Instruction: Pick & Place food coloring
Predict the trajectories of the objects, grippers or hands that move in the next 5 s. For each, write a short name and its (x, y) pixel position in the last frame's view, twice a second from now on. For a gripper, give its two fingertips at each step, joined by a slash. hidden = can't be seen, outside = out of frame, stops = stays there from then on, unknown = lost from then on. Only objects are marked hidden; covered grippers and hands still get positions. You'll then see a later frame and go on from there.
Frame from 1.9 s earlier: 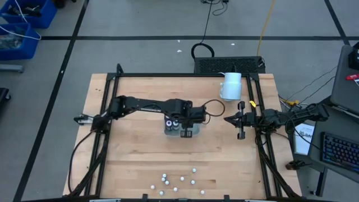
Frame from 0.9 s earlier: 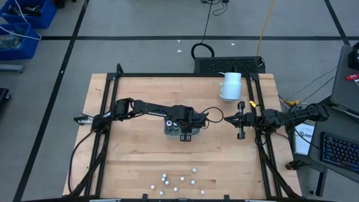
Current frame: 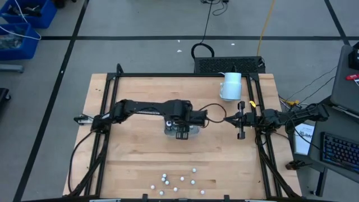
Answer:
robot's left gripper: (184, 116)/(184, 124) (161, 115)/(161, 120) (146, 124)/(146, 125) (141, 115)/(141, 115) (143, 118)/(143, 119) stops
robot's right gripper: (223, 120)/(223, 120) (223, 120)/(223, 120) (223, 120)/(223, 120) (223, 120)/(223, 120) (223, 120)/(223, 120) (215, 129)/(215, 129) (191, 156)/(191, 156) (190, 172)/(190, 171) (191, 177)/(188, 170) (194, 175)/(191, 168) (194, 174)/(192, 168)

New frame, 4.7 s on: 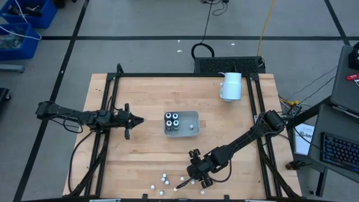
white-capped food coloring bottle: hidden hidden hidden hidden hidden (213, 139) (200, 130) (185, 121) hidden hidden hidden
robot's right gripper: (194, 175)/(192, 168) (193, 173)/(192, 170) (192, 172)/(191, 170) (194, 168)/(193, 166) (207, 151)/(206, 149) (214, 139)/(214, 138) (201, 134)/(201, 132) (185, 119)/(185, 118) (183, 121)/(183, 120) (183, 124)/(183, 122) (181, 124)/(182, 121)

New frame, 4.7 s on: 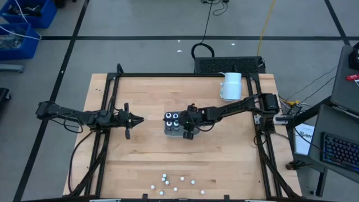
robot's right gripper: (182, 124)/(183, 122) (181, 123)/(182, 118) (195, 122)/(195, 118) (216, 121)/(216, 121) (224, 120)/(224, 120) (223, 121)/(223, 121) (227, 118)/(227, 118) (226, 106)/(226, 106) (221, 112)/(221, 112) (224, 142)/(224, 142) (222, 141)/(222, 141)

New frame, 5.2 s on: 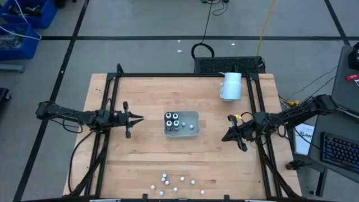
robot's left gripper: (144, 117)/(145, 119) (144, 117)/(144, 118) (144, 118)/(144, 120) (144, 119)/(145, 120) (144, 119)/(145, 121) (145, 119)/(145, 121) (144, 116)/(144, 117) (144, 115)/(144, 117) (144, 115)/(144, 117) (144, 116)/(145, 118) (148, 140)/(147, 142)
robot's right gripper: (222, 141)/(222, 141) (223, 138)/(223, 138) (221, 122)/(221, 122) (219, 123)/(219, 123) (218, 125)/(218, 125) stops

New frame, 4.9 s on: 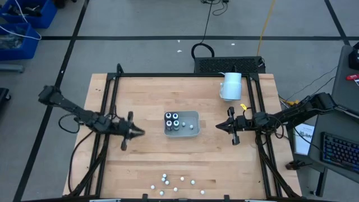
robot's left gripper: (146, 133)/(146, 135) (158, 160)/(158, 162) (154, 186)/(154, 188) (154, 188)/(154, 193) (153, 180)/(152, 193) (156, 185)/(153, 196) (155, 184)/(153, 193) (156, 185)/(154, 192) (153, 186)/(153, 189) (161, 178)/(160, 181) (192, 142)/(191, 145)

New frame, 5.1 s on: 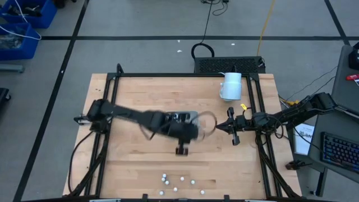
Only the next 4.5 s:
robot's left gripper: (194, 134)/(194, 137) (191, 125)/(191, 127) (189, 120)/(189, 123) (185, 119)/(185, 121) (185, 120)/(185, 121) (185, 120)/(185, 121) (170, 111)/(170, 111) (144, 114)/(144, 114) (136, 113)/(136, 113) (141, 118)/(141, 119)

